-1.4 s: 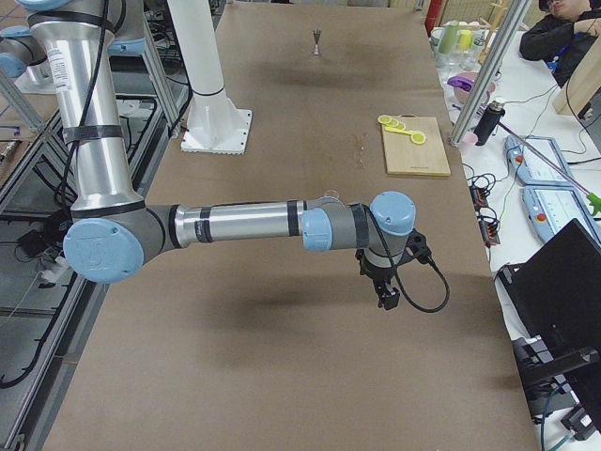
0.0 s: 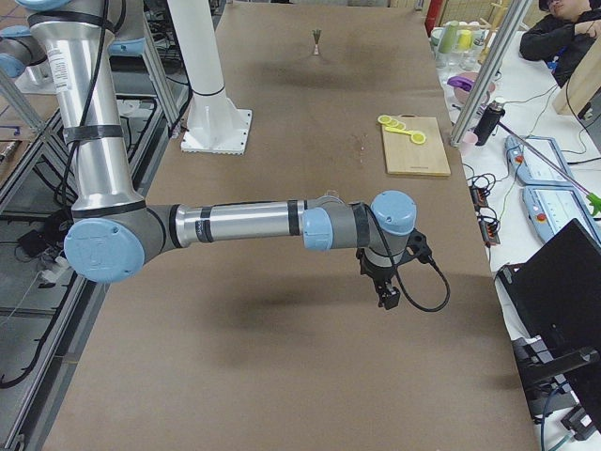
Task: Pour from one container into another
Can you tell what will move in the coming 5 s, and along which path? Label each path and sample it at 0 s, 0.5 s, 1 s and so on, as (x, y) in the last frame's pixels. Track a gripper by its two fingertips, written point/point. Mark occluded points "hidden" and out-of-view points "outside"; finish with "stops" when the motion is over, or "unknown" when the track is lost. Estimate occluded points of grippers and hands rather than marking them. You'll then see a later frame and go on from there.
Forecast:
robot's right gripper: (365, 274)/(382, 304) (365, 275)/(382, 305) (365, 274)/(382, 304) (366, 274)/(383, 304) (365, 275)/(383, 304) (365, 275)/(382, 305) (365, 276)/(382, 305) (367, 274)/(386, 302) (368, 267)/(391, 291) (367, 253)/(392, 274) (360, 235)/(387, 252)

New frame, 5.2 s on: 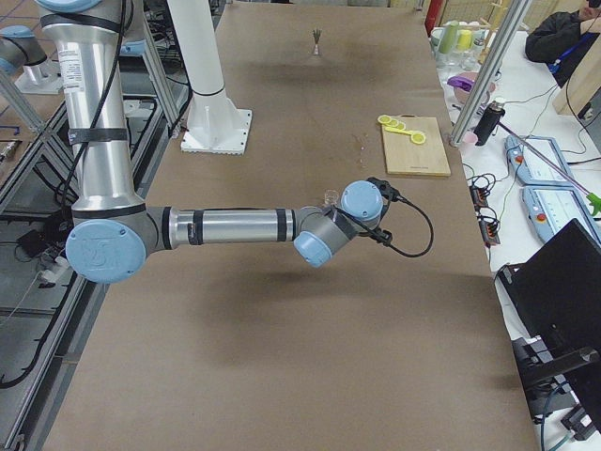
robot's left gripper: outside/(329, 1) outside/(329, 1) outside/(329, 1) outside/(329, 0) outside outside outside outside outside outside outside/(344, 7)
robot's right gripper: (353, 224)/(380, 239) (340, 210)/(367, 223) (330, 207)/(356, 216) (321, 206)/(347, 212) (316, 215)/(341, 219) (314, 214)/(339, 217) (323, 211)/(348, 214) (325, 208)/(349, 210) (323, 203)/(347, 205) (321, 201)/(345, 203) (321, 200)/(343, 202)

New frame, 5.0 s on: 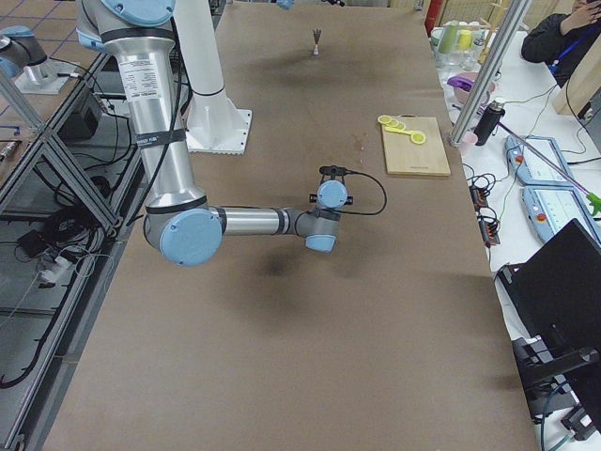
robot's left gripper: outside/(344, 7) outside/(337, 10) (333, 4)/(329, 13) (327, 11)/(324, 18) (322, 13)/(319, 22) (319, 14)/(316, 24) (318, 18)/(316, 27) (316, 23)/(315, 32) (315, 28)/(314, 37) (315, 31)/(314, 39) (314, 35)/(312, 44)
robot's right gripper: (321, 201)/(343, 202) (322, 200)/(341, 201) (324, 201)/(342, 202) (326, 202)/(341, 202) (331, 202)/(343, 203) (340, 202)/(353, 204) (348, 190)/(361, 192) (356, 178)/(370, 179) (362, 158)/(376, 160) (359, 147)/(374, 149) (359, 147)/(373, 150)

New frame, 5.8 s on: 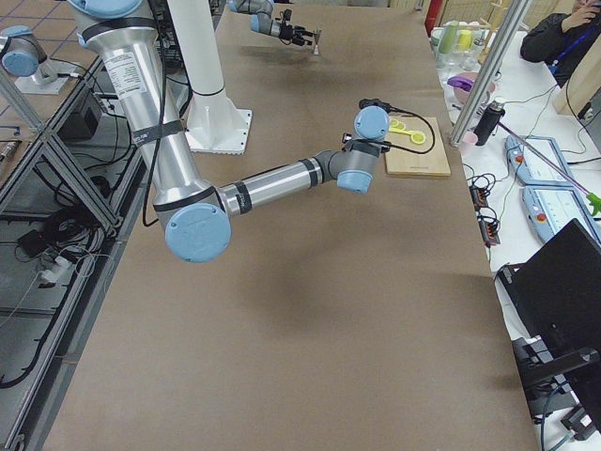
metal jigger: (316, 42) (316, 42) (316, 42) (316, 42) (316, 42) (316, 42) (316, 42) (317, 43) (319, 46) (321, 50) (329, 57)
robot's left gripper: (313, 37)/(312, 45) (313, 40)/(313, 49) (316, 41)/(316, 46) (316, 41)/(316, 46) (316, 41)/(317, 47) (317, 42)/(317, 47) (317, 42)/(318, 47) (319, 43)/(319, 46) (320, 43)/(320, 45) (323, 48)/(323, 50) (328, 60)/(328, 63)

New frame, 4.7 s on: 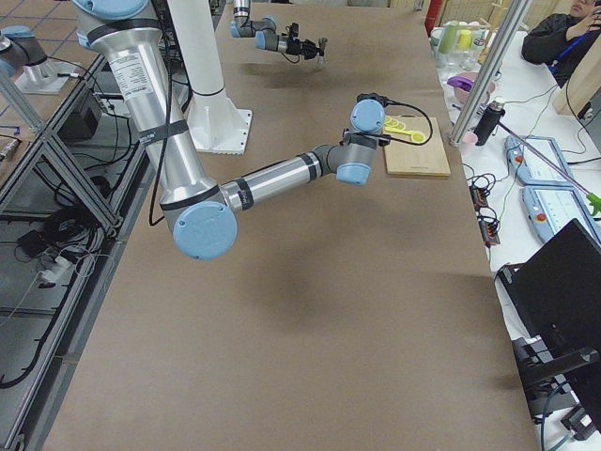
metal jigger: (322, 51) (334, 62) hidden hidden (367, 85) (370, 91) (372, 95) (373, 98) (374, 101) hidden (370, 104)
robot's left gripper: (324, 53)/(325, 55) (333, 64)/(333, 66) (353, 74)/(353, 77) (368, 80)/(368, 84) (371, 84)/(370, 89) (374, 90)/(373, 94) (374, 94)/(373, 98) (376, 95)/(375, 100) (376, 98)/(375, 102) (376, 102)/(375, 106) (376, 103)/(375, 107)
robot's right gripper: (360, 142)/(374, 144) (357, 132)/(371, 134) (350, 121)/(365, 123) (344, 117)/(358, 119) (340, 114)/(353, 116) (340, 114)/(354, 116) (342, 118)/(355, 120) (348, 115)/(361, 117) (358, 109)/(372, 110) (368, 106)/(382, 107) (376, 102)/(390, 102)

